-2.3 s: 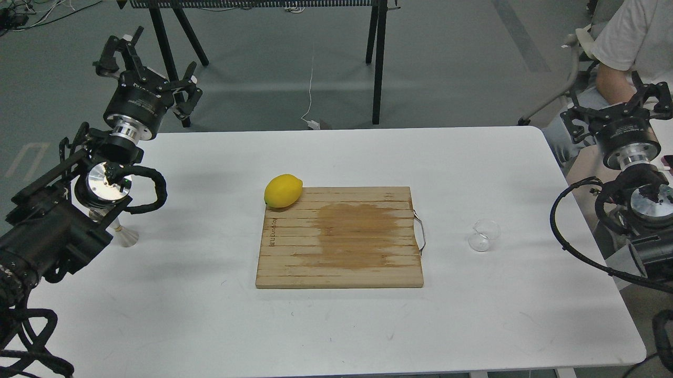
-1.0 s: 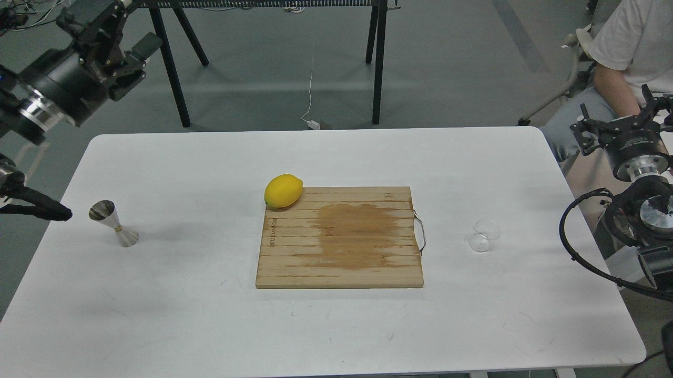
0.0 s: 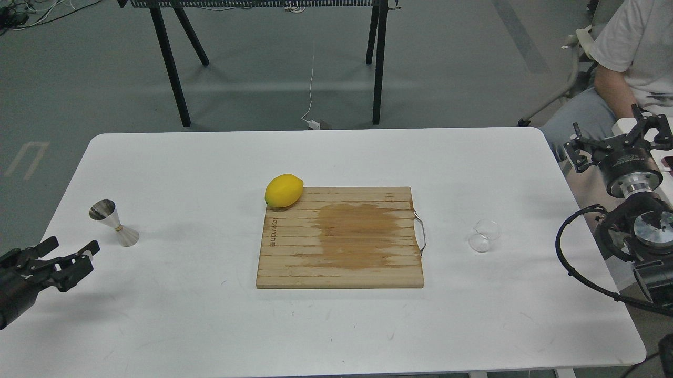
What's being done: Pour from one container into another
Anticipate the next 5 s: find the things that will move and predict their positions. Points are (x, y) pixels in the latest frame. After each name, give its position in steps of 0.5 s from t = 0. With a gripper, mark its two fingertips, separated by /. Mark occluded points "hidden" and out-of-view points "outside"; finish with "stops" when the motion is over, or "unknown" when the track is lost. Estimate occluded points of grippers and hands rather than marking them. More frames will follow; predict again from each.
steel jigger: (114, 224) (114, 224) (114, 224) (118, 203) (125, 163) (164, 116) (291, 126) (352, 204) (347, 213) stops
robot's left gripper: (97, 243)/(59, 238) (116, 231)/(79, 229) (131, 221)/(103, 219) (130, 223)/(115, 222) (128, 219)/(120, 218) (177, 103)/(172, 101) (358, 154)/(356, 150) (355, 212)/(353, 207) (350, 220)/(346, 214) (355, 226)/(347, 212) (361, 237)/(345, 207)
robot's right gripper: (634, 106)/(579, 122) (639, 105)/(583, 122) (640, 109)/(585, 125) (636, 111)/(582, 127) (636, 109)/(582, 125) (666, 108)/(608, 125) outside/(628, 134) outside/(632, 131) outside/(637, 133) outside/(637, 142) outside/(637, 142)

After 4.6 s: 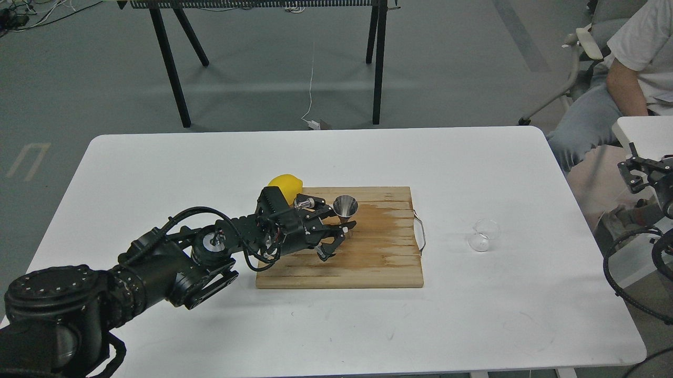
robot's left gripper: (356, 230)/(345, 210) (357, 238)/(340, 207) (330, 236)/(313, 203) (270, 108)/(240, 93) outside outside outside/(153, 17) outside/(154, 17) outside/(152, 20) outside/(150, 21) outside/(156, 22)
robot's right gripper: outside/(637, 142) outside/(637, 143) outside/(637, 147) outside/(655, 144) outside/(672, 137) (671, 180)/(612, 193) (577, 233)/(531, 245) (537, 221)/(494, 233) (527, 248)/(486, 255) (517, 232)/(477, 239) (512, 227)/(472, 234)

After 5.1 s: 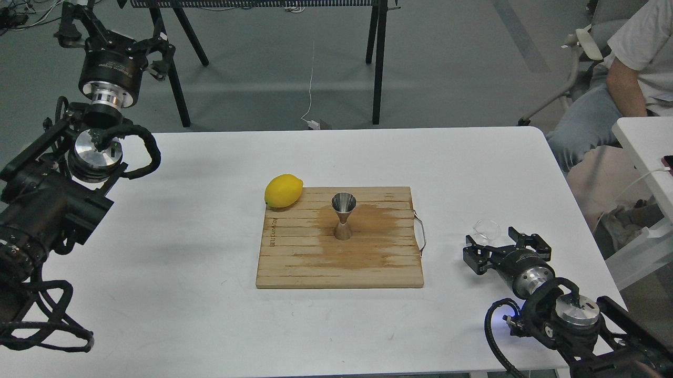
small clear glass cup: (484, 236) (483, 235) (476, 221) (438, 171) (380, 164) (359, 168) (359, 171) (353, 173) (348, 176) stops
robot's left gripper: outside/(156, 22) outside/(156, 21) outside/(160, 22) outside/(164, 22) outside/(160, 23) (103, 1)/(161, 27) (105, 2)/(163, 28) (106, 3)/(163, 29) (107, 3)/(164, 29) (108, 10)/(165, 35) (109, 13)/(166, 38)
robot's right gripper: (509, 229)/(471, 235) (493, 229)/(471, 232) (482, 215)/(466, 218) (439, 154)/(423, 163) (376, 147)/(364, 161) (362, 149)/(353, 165) (360, 154)/(353, 171) (355, 154)/(351, 171) (348, 158)/(347, 175) (345, 159)/(346, 174) (341, 160)/(345, 174)

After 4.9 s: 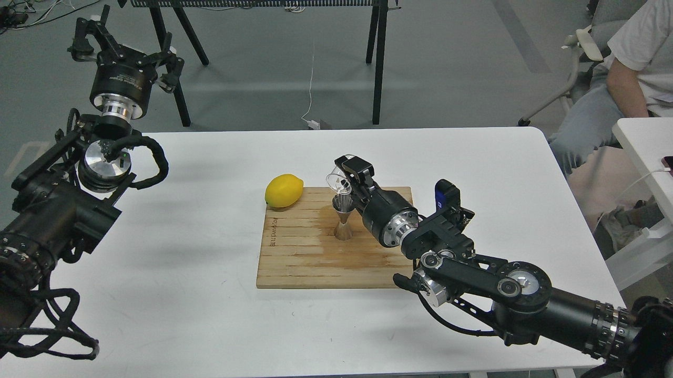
small clear glass cup: (343, 176) (351, 171) (349, 175) (352, 169) (351, 161) (358, 153) (418, 137) (465, 169) (487, 203) (494, 219) (494, 223)
robot's left gripper: (109, 11)/(166, 36) (108, 14)/(165, 39) (107, 15)/(163, 40) (106, 15)/(163, 39) (105, 14)/(162, 39) (106, 14)/(163, 39) (109, 15)/(166, 40) (112, 16)/(168, 40) (135, 23)/(188, 47) stops
robot's right gripper: (339, 161)/(343, 176) (346, 159)/(351, 172) (341, 165)/(349, 176) (346, 163)/(355, 171) (338, 155)/(349, 161) (349, 146)/(360, 153) (416, 118)/(419, 132) (470, 153)/(459, 168) (496, 200)/(482, 209) (500, 211)/(486, 217) (502, 215)/(480, 223)

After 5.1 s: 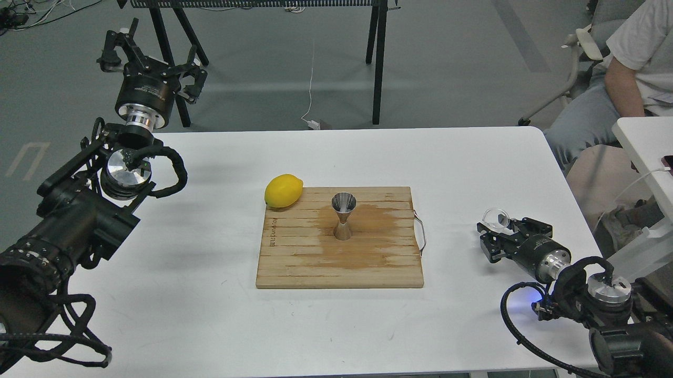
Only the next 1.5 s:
robot's right gripper: (503, 215)/(479, 225) (509, 215)/(476, 228) (529, 218)/(493, 236) (657, 93)/(597, 123)

